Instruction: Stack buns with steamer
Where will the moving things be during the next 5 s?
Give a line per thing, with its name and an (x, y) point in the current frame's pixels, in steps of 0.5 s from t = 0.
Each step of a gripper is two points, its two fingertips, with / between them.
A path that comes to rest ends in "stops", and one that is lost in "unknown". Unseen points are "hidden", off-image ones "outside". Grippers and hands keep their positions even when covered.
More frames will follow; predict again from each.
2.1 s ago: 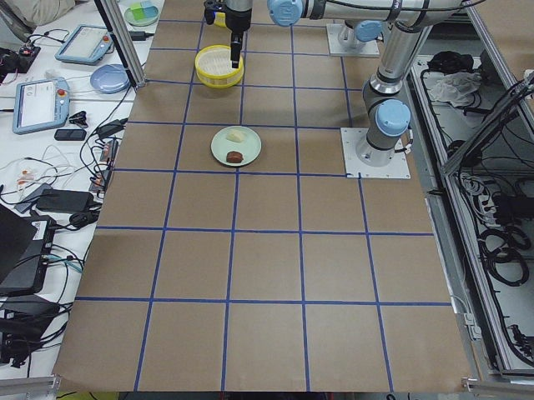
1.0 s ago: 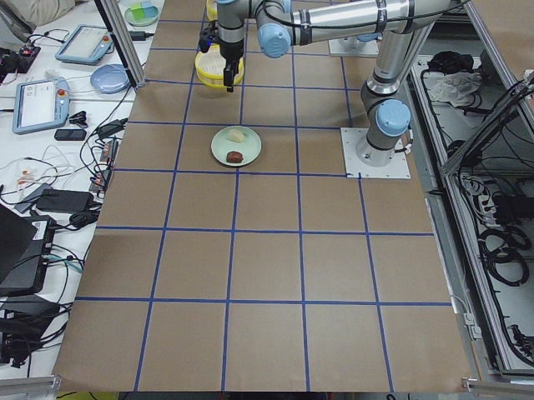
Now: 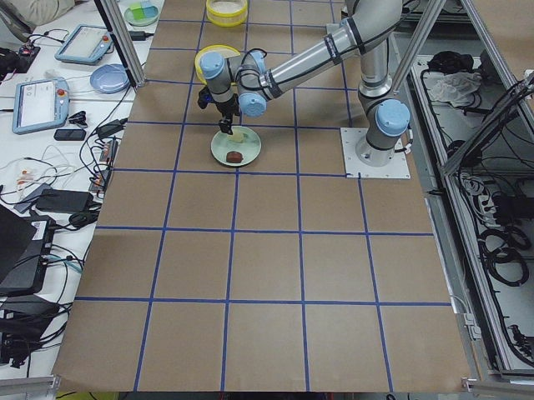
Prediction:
pale yellow bun: (236, 135) (230, 129) (224, 124) (220, 108) (216, 82) (214, 63) (217, 65) (220, 67) stops
yellow steamer tier: (227, 10) (227, 10) (227, 10) (227, 10) (227, 10) (227, 9) (226, 5) (225, 2) (221, 4) (219, 12) (218, 25)
left gripper: (228, 135)/(231, 130) (225, 130)/(227, 125) (222, 124)/(224, 120) (219, 110)/(220, 105) (216, 84)/(217, 80) (214, 65)/(215, 61) (217, 68)/(219, 62) (219, 70)/(220, 65) (216, 75)/(217, 69) (217, 93)/(219, 87) (223, 121)/(224, 114)

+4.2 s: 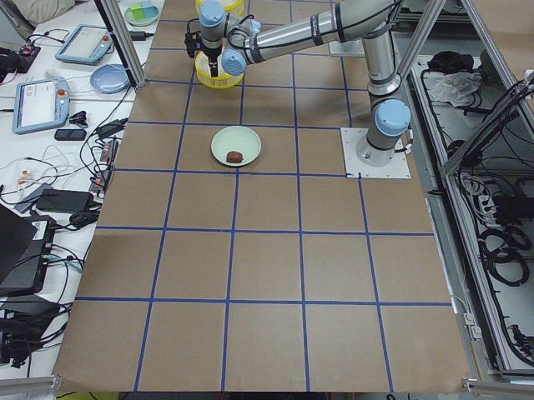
brown bun: (234, 157) (234, 157) (234, 157) (234, 157) (230, 154) (225, 152) (219, 140) (213, 114) (209, 92) (209, 74) (209, 57)
yellow steamer tier: (219, 4) (219, 17) (218, 30) (217, 43) (217, 47) (218, 51) (218, 54) stops
left gripper: (214, 77)/(215, 71) (220, 104)/(221, 98) (225, 132)/(227, 125) (230, 159)/(232, 152) (227, 159)/(229, 152) (223, 155)/(225, 149) (219, 143)/(220, 137) (213, 117)/(214, 111) (209, 95)/(210, 89) (209, 77)/(210, 72) (209, 60)/(210, 54)
right gripper: outside outside outside (226, 30)/(226, 27) (226, 33)/(226, 30) (226, 36)/(226, 33) (226, 39)/(226, 35) (227, 40)/(227, 36) (227, 41)/(227, 37) outside outside

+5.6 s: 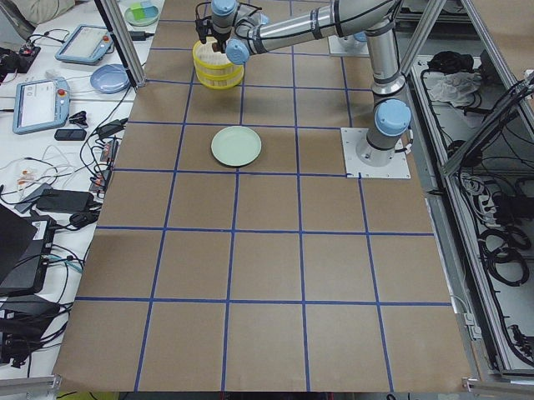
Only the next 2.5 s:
brown bun: (219, 47) (218, 53) (217, 58) stops
left gripper: (220, 50)/(221, 45) (221, 53)/(222, 47) (220, 59)/(221, 52) (215, 70)/(217, 63) (218, 78)/(219, 72) (231, 82)/(232, 76)

